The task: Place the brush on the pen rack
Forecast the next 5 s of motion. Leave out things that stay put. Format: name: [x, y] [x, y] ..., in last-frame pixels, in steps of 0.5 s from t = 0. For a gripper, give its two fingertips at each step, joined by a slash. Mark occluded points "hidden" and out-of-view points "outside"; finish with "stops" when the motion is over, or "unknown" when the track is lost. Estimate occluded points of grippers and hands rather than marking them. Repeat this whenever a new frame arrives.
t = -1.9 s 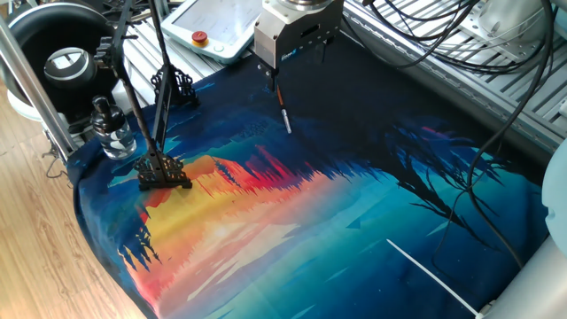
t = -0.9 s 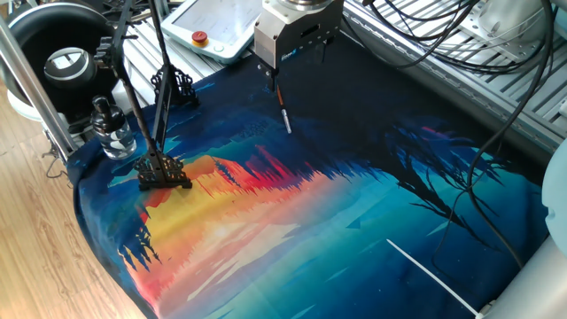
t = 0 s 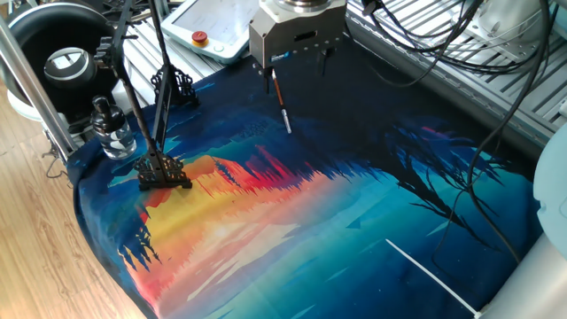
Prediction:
gripper: [296, 86]/[300, 85] [296, 88]/[300, 87] [296, 88]/[299, 87] [296, 87]/[299, 86] [295, 87]/[298, 86] [297, 88]/[300, 86] [300, 80]/[303, 79] [301, 77]/[305, 77] [300, 76]/[304, 76] [302, 74]/[306, 74] [310, 73]/[313, 73]

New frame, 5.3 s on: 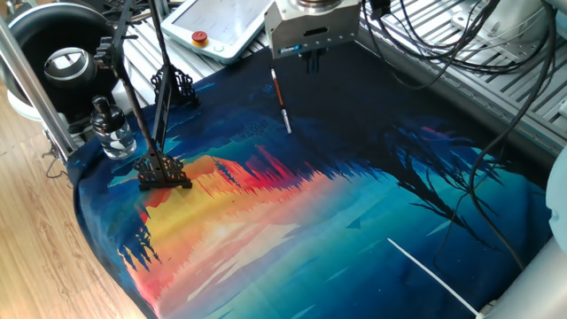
gripper: [315, 74]/[318, 73] [314, 62]/[317, 61] [304, 58]/[307, 57] [296, 59]/[300, 59] [293, 64]/[296, 64] [285, 64]/[294, 64] [281, 68]/[290, 67] [276, 73]/[285, 72] [275, 77]/[284, 76] [281, 81]/[290, 80] [277, 84]/[286, 82]

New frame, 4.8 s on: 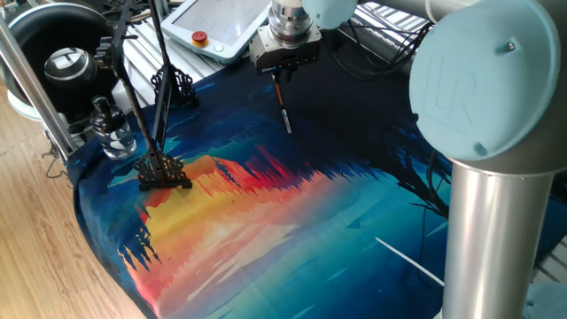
gripper: [280, 83]/[289, 81] [273, 85]/[282, 84] [276, 88]/[284, 86] [278, 90]/[286, 88] [276, 90]/[284, 89] [275, 93]/[284, 92] stops

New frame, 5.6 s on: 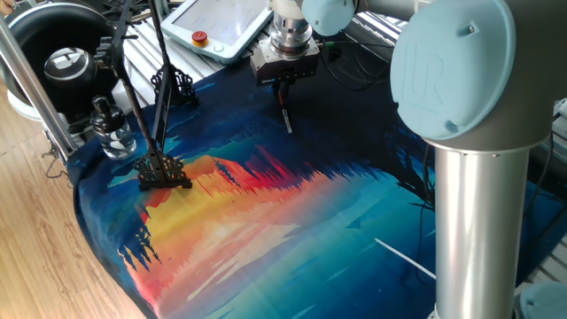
brown-handled calligraphy brush: [280, 96] [282, 96] [283, 96] [281, 91] [271, 84] [259, 79] [243, 69] [231, 62] [223, 54] [216, 33] [224, 30]
gripper: [282, 96]/[284, 96] [282, 96]/[285, 96] [282, 96]/[285, 95] [281, 93]/[284, 93] [270, 82]/[272, 82] [252, 75]/[254, 75] [235, 67]/[236, 65] [221, 58]/[221, 56] [208, 42]/[208, 41] [202, 19]/[202, 17] [211, 14]/[210, 12]

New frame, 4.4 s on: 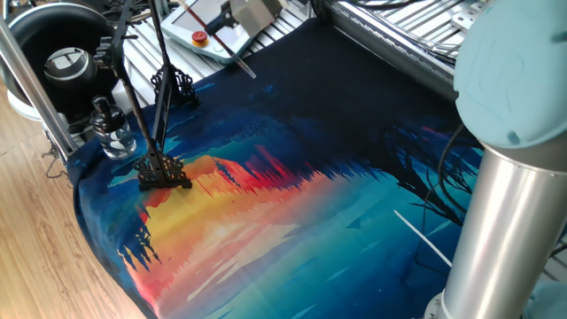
gripper: [201, 22]/[201, 20] [209, 14]/[209, 13] [208, 11]/[208, 10] [201, 13]/[201, 11] [198, 16]/[198, 15] stops

